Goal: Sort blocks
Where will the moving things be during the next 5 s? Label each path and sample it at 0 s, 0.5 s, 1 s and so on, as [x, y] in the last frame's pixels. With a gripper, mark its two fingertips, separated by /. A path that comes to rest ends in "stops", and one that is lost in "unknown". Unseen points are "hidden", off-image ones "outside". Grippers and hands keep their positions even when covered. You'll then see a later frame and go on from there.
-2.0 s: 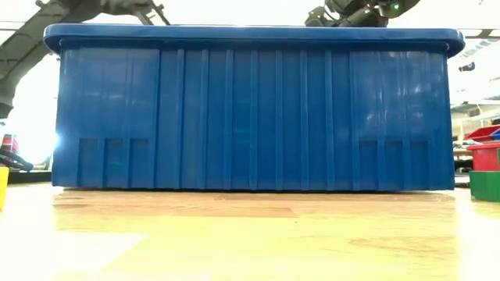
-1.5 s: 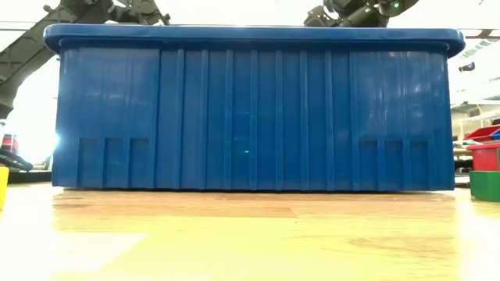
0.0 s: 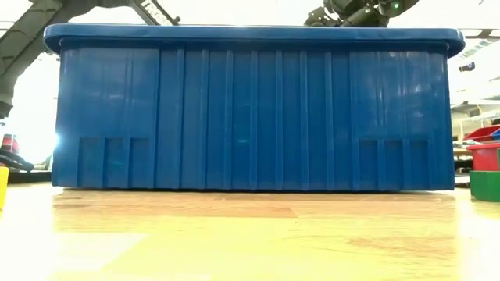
left gripper: [189, 142]/[220, 139] [197, 131]/[228, 128] [204, 119]/[235, 116] [193, 109]/[226, 107] [188, 113]/[216, 111] [195, 137]/[213, 136] [197, 121]/[213, 120] [196, 95]/[214, 94] outside outside outside

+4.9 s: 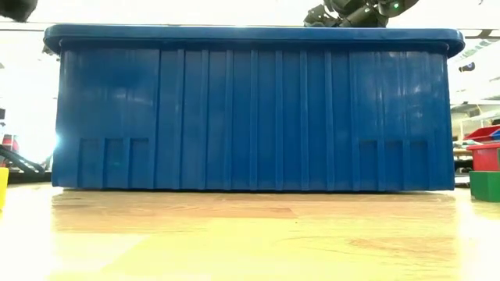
left gripper: outside outside outside outside outside [182, 83]/[216, 82] [189, 116]/[214, 114] [195, 143]/[212, 140] outside outside outside

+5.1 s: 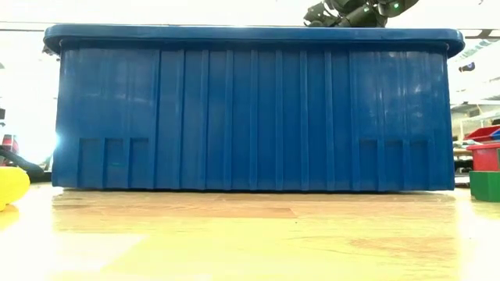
left gripper: outside outside outside outside outside outside outside [191, 110]/[226, 108] [191, 131]/[222, 128] [191, 136]/[214, 134] outside

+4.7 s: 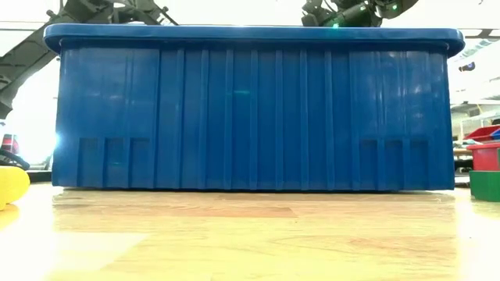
left gripper: [191, 137]/[209, 134] outside outside outside outside outside outside outside outside [173, 45]/[222, 45] [216, 102]/[255, 99]

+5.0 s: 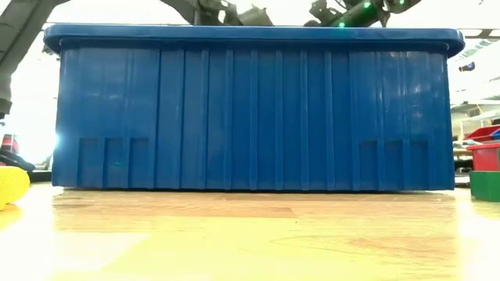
yellow toy block: hidden hidden hidden hidden hidden hidden [182, 12] hidden hidden hidden [4, 179]
left gripper: [216, 102]/[255, 99] [219, 117]/[250, 114] [223, 132]/[246, 129] [225, 139]/[242, 137] [224, 114]/[241, 111] [206, 71]/[224, 69] [177, 23]/[192, 20] outside outside outside outside

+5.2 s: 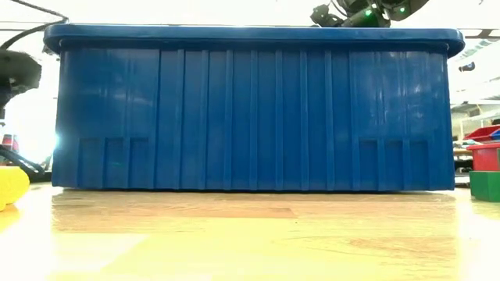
left gripper: outside outside outside [199, 86]/[238, 83] [194, 102]/[230, 99] [188, 122]/[220, 120] [181, 142]/[210, 140] [182, 144]/[198, 142] [195, 114]/[212, 111] [187, 53]/[204, 51] [157, 6]/[173, 7]

